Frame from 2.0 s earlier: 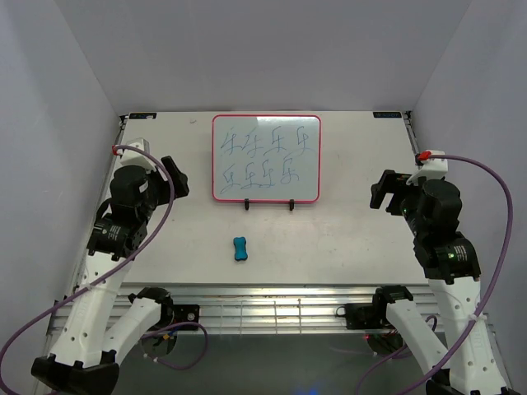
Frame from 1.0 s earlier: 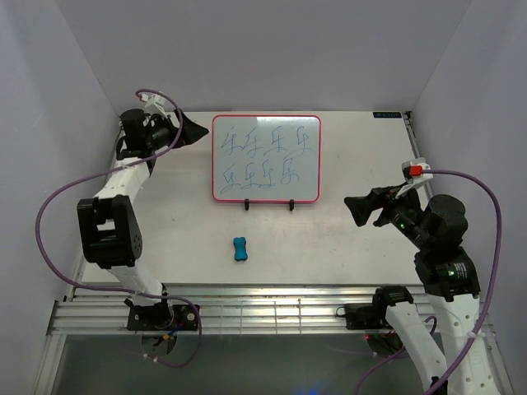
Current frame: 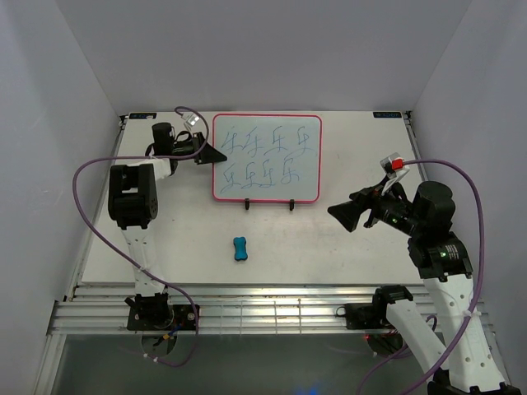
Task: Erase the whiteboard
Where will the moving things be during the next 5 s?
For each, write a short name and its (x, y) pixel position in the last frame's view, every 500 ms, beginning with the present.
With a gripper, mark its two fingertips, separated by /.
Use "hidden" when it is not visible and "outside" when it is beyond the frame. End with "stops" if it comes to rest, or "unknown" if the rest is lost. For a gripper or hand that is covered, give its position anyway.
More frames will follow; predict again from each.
pink-framed whiteboard: (267, 158) (267, 158) (269, 156) (270, 151) (284, 147) (291, 154) (294, 151) (284, 144) (217, 152) (179, 173) (177, 200)
robot's left gripper: (225, 158)/(226, 158) (226, 158)/(226, 159) (227, 153)/(228, 153) (227, 142)/(228, 142) (255, 126)/(256, 127) (264, 121)/(265, 121) (277, 124)/(278, 124) (253, 112)/(254, 113) (180, 127)/(182, 126) (144, 151)/(147, 150) (146, 177)/(149, 175)
robot's right gripper: (329, 207)/(349, 195) (327, 207)/(347, 195) (326, 207)/(345, 195) (326, 208)/(345, 196) (329, 204)/(350, 194) (332, 203)/(355, 194) (336, 199)/(360, 191) (340, 201)/(364, 192) (319, 216)/(337, 206) (270, 239)/(286, 223) (244, 240)/(265, 224)

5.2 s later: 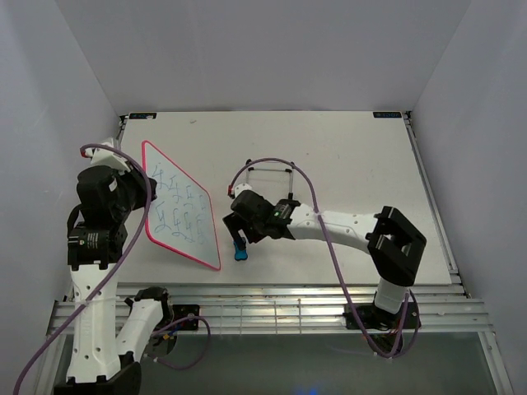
pink-framed whiteboard: (179, 208) (186, 215) (187, 216) (191, 219) (199, 224) (218, 237) (229, 241) (231, 240) stops
blue bone-shaped eraser: (240, 249) (241, 249) (242, 249) hidden hidden (253, 226) (229, 224) (213, 209) (215, 209) (219, 204) (220, 193)
robot's left gripper: (151, 181)/(154, 180) (152, 191)/(155, 191) (153, 191)/(156, 190) (155, 191)/(158, 190) (171, 197)/(173, 196) (192, 212)/(195, 212) (196, 214)/(199, 214) stops
robot's right gripper: (238, 241)/(260, 228) (233, 243)/(249, 234) (236, 250)/(248, 243) (240, 249)/(248, 244) (257, 228)/(265, 224) (252, 232)/(259, 226) (219, 229)/(224, 223) (209, 209)/(215, 202) (214, 212)/(219, 205) (215, 213)/(219, 206) (211, 204)/(216, 198)

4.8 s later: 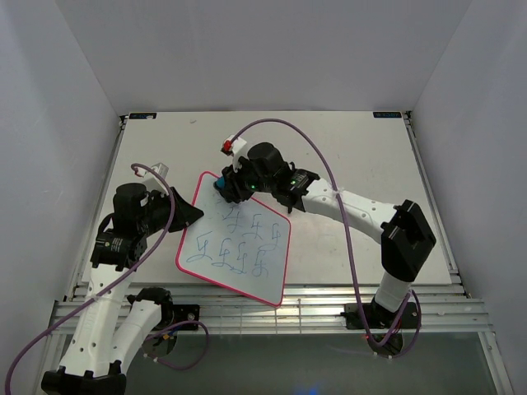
blue bone-shaped eraser: (223, 188) (217, 200) (230, 199) (207, 202) (247, 203) (299, 224) (319, 235) (319, 236) (319, 236) (319, 236) (301, 227)
robot's right gripper: (221, 193)/(226, 187) (206, 216)/(211, 210) (227, 203)/(234, 199) (204, 207)/(210, 202) (242, 204)/(248, 201) (303, 225)/(310, 223) (313, 237)/(330, 233) (313, 233)/(327, 229) (314, 233)/(326, 230) (316, 236)/(326, 233) (313, 229)/(320, 226)

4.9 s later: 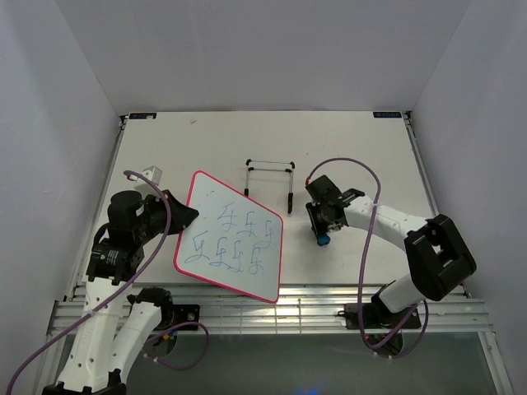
blue bone-shaped eraser: (320, 235) (247, 205) (212, 189) (222, 187) (210, 203) (217, 223) (241, 229) (215, 215) (222, 210) (244, 210) (230, 203)
robot's right gripper: (317, 234)/(325, 232) (248, 198)/(253, 194) (205, 193)/(210, 189) (225, 190)/(229, 186) (202, 214)/(205, 209) (212, 226)/(217, 221) (247, 230)/(252, 227) (206, 214)/(210, 210) (240, 212)/(245, 210) (241, 211)/(246, 209) (212, 196)/(217, 194)

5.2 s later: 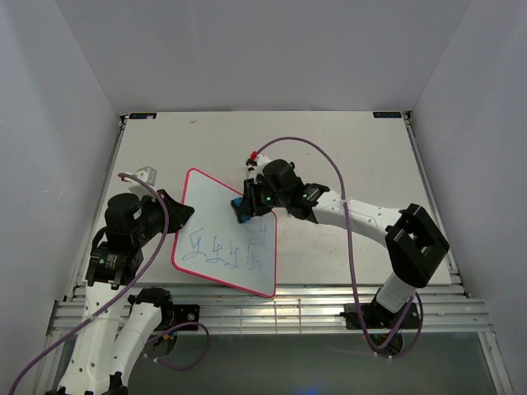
blue bone-shaped eraser: (240, 210) (276, 238) (246, 230) (275, 237) (255, 241) (242, 243) (253, 233) (263, 231) (257, 217) (254, 215) (264, 227)
robot's right gripper: (238, 211)/(243, 209) (274, 238)/(278, 237) (242, 228)/(245, 226) (273, 237)/(278, 236) (250, 243)/(254, 240) (238, 244)/(240, 241) (253, 233)/(257, 231) (262, 230)/(266, 229) (257, 218)/(261, 216) (256, 210)/(260, 209) (269, 223)/(273, 222)

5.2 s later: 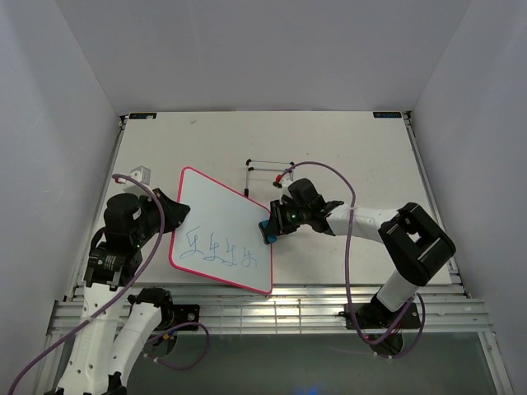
blue bone-shaped eraser: (268, 231) (270, 234) (266, 236) (240, 240) (197, 246) (205, 235) (209, 230) (192, 244) (196, 244) (203, 242) (189, 263)
robot's right gripper: (265, 232)/(269, 230) (269, 233)/(274, 232) (265, 235)/(270, 233) (240, 242)/(244, 240) (187, 245)/(191, 241) (194, 244)/(199, 240) (221, 226)/(226, 222) (185, 258)/(188, 252) (192, 248)/(196, 242) (208, 236)/(212, 231) (188, 268)/(190, 261)

